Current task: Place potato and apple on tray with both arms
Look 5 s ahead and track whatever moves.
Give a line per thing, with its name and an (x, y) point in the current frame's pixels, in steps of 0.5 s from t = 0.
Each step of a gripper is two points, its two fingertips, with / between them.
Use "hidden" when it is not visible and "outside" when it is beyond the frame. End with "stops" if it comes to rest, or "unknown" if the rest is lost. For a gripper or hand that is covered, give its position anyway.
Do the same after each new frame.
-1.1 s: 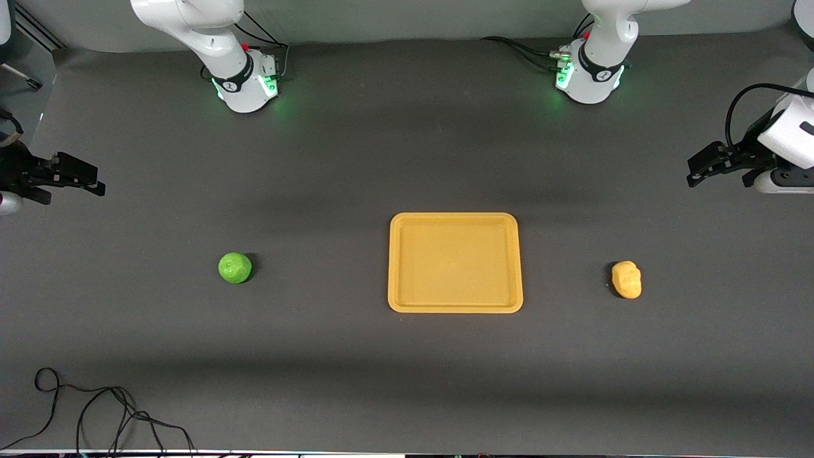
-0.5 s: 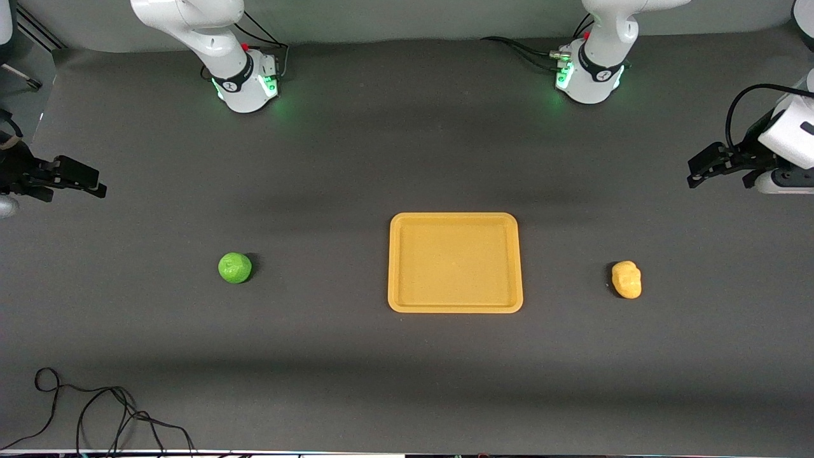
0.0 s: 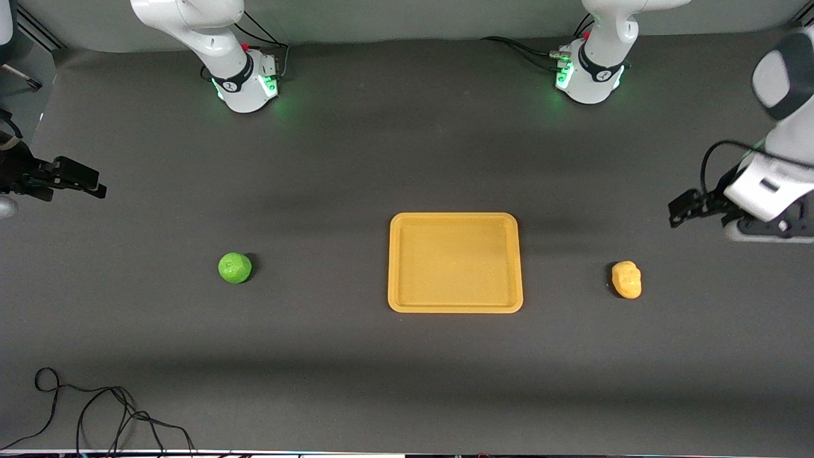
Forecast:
green apple: (234, 267) (234, 267) (234, 267) (234, 267) (233, 267) (232, 267) (224, 267) (249, 263) (302, 255) (386, 266) (432, 271)
yellow potato: (626, 279) (626, 279) (626, 279) (620, 274) (606, 261) (592, 249) hidden hidden hidden (497, 253) (497, 253)
robot's left gripper: (673, 226)/(720, 226) (634, 267)/(673, 268) (618, 279)/(655, 281) (610, 279)/(642, 281) (618, 281)/(641, 282) (602, 254)/(630, 252) (514, 252)/(539, 249) (489, 258)/(512, 255) (482, 256)/(513, 253) (497, 264)/(534, 258) (591, 230)/(640, 228)
robot's right gripper: (54, 196)/(103, 194) (79, 212)/(126, 209) (141, 242)/(181, 238) (207, 252)/(242, 249) (206, 260)/(241, 257) (213, 266)/(245, 265) (214, 268)/(239, 267) (212, 260)/(240, 258) (279, 250)/(307, 251) (380, 256)/(406, 261) (426, 269)/(450, 275)

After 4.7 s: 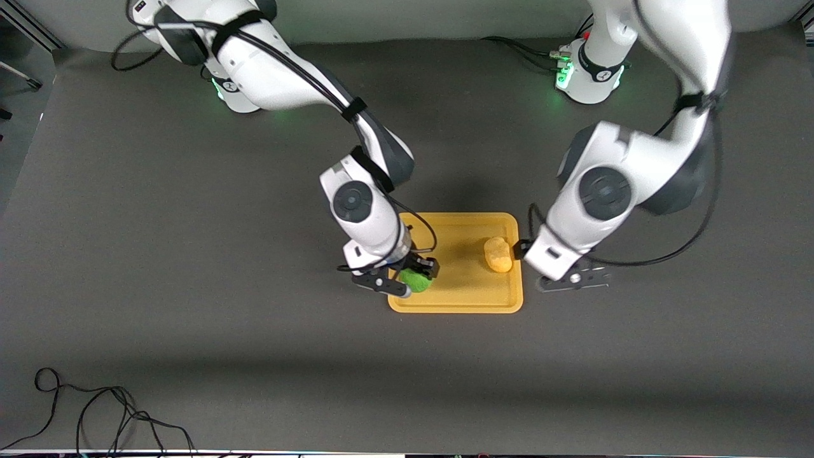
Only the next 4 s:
green apple: (416, 276) (441, 267) stops
robot's left gripper: (524, 257)/(565, 252) (624, 210)/(674, 208) (680, 176)/(730, 176) (671, 183)/(722, 184) (674, 191)/(725, 192) stops
robot's right gripper: (403, 269)/(428, 275) (430, 263)/(454, 268) (416, 256)/(440, 261) (416, 256)/(441, 262) (420, 259)/(445, 264) (411, 262)/(445, 270) (307, 262)/(347, 273) (177, 250)/(222, 259) (80, 186)/(128, 194)

